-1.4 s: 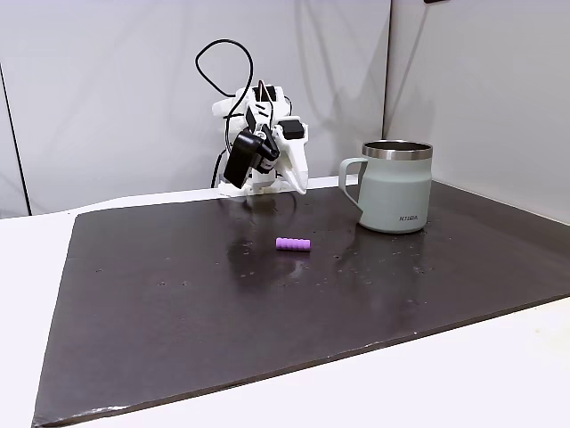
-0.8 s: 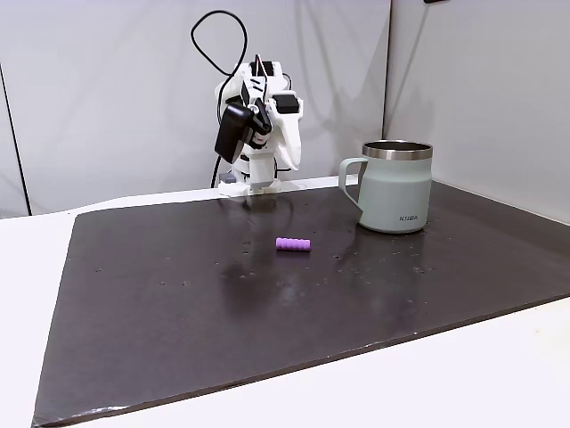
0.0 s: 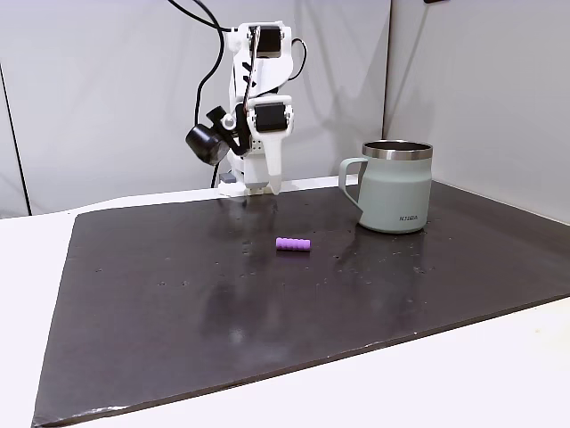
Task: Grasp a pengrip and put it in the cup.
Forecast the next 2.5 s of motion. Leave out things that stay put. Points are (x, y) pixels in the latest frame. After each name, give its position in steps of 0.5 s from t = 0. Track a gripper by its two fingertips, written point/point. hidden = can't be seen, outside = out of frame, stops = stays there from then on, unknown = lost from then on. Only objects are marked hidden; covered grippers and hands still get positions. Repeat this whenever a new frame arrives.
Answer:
purple pen grip: (293, 244) (293, 244) (293, 244) (292, 246) (292, 244) (312, 173)
white robot gripper: (276, 194)/(274, 190) (277, 226)/(274, 219) (288, 242)/(283, 235) (299, 251)/(291, 243) (297, 249)/(292, 243) (315, 175)/(310, 172)

